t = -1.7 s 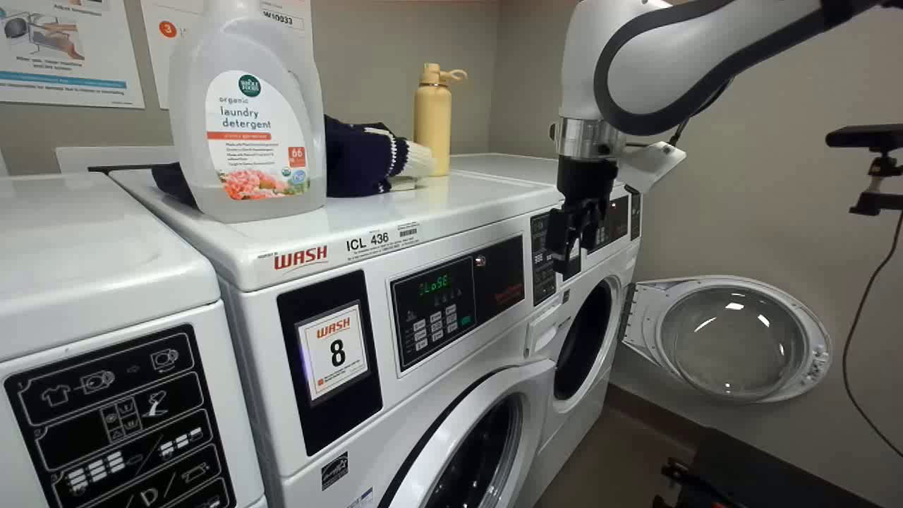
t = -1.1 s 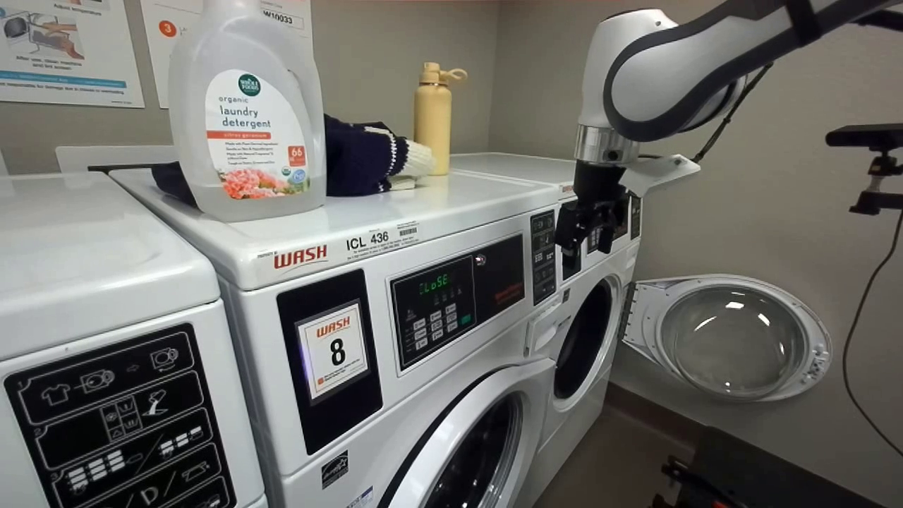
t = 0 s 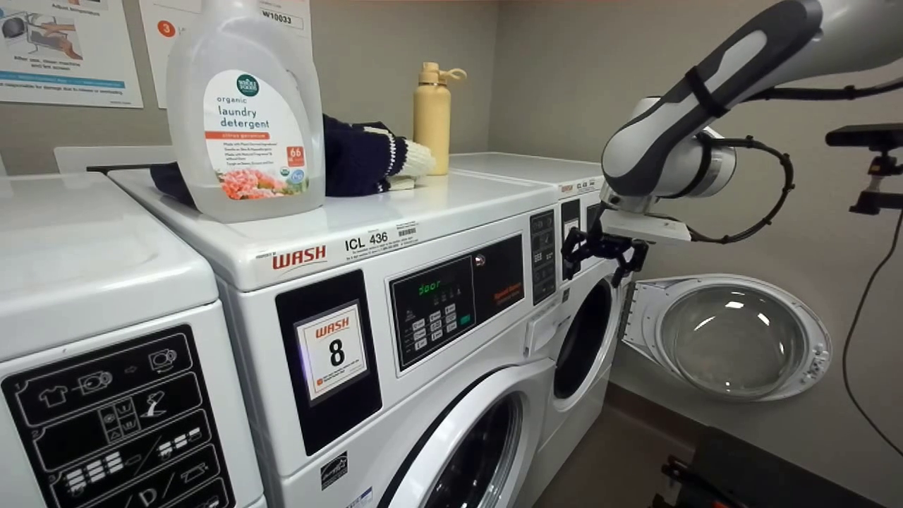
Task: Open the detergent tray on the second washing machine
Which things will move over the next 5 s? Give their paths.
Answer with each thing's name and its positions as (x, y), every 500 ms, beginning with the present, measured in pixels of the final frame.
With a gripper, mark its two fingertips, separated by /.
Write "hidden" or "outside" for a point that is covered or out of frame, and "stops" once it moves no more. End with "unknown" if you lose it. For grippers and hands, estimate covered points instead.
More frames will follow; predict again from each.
gripper: (612, 285)/(570, 278) (609, 303)/(569, 289) (608, 312)/(570, 294) (608, 323)/(570, 303) (601, 329)/(565, 308) (598, 333)/(563, 311) (595, 331)/(562, 307) (593, 335)/(561, 310) (588, 337)/(556, 312) (583, 340)/(552, 314) (580, 340)/(549, 314)

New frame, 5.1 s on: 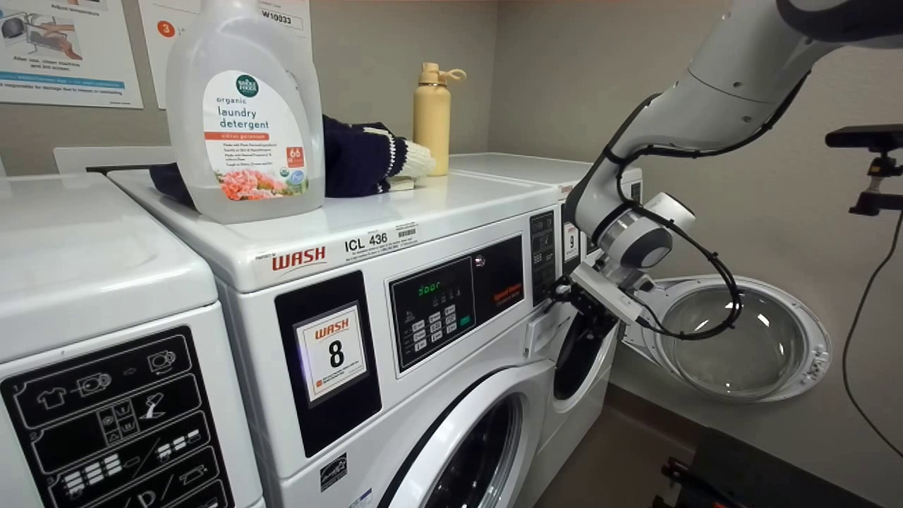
white detergent tray: (540, 329) (540, 329) (540, 329) (540, 329) (541, 329) (542, 330) (543, 330) (547, 333) (551, 334) (553, 334) (560, 337)
gripper: (579, 340)/(549, 314) (577, 343)/(546, 317) (577, 343)/(546, 317) (579, 343)/(547, 318) (581, 342)/(548, 319) (585, 341)/(550, 319) (587, 339)/(551, 319) (590, 341)/(553, 322) (600, 351)/(562, 334) (608, 350)/(568, 335) (619, 352)/(578, 339)

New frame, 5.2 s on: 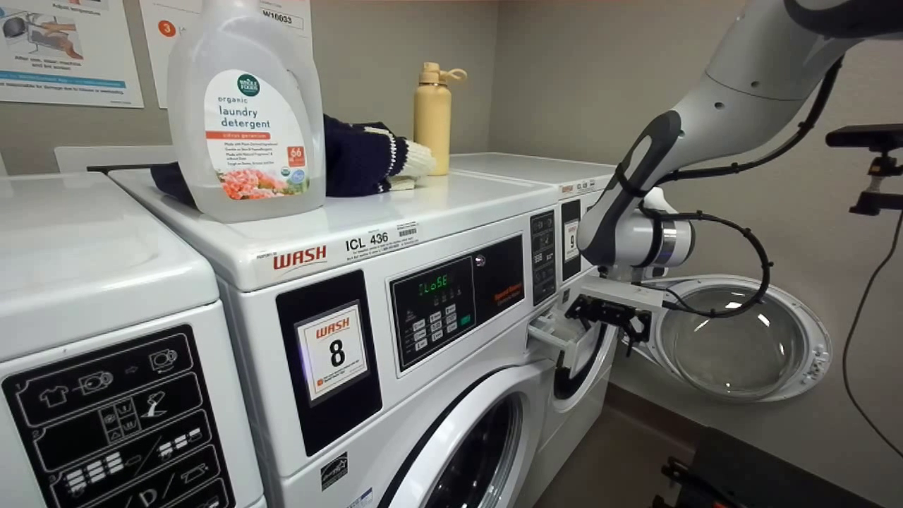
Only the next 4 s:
gripper: (626, 354)/(584, 341) (630, 353)/(587, 342) (630, 353)/(588, 341) (631, 352)/(589, 339) (635, 345)/(593, 332) (647, 324)/(604, 311) (645, 290)/(601, 279) (635, 262)/(589, 253) (640, 240)/(590, 235)

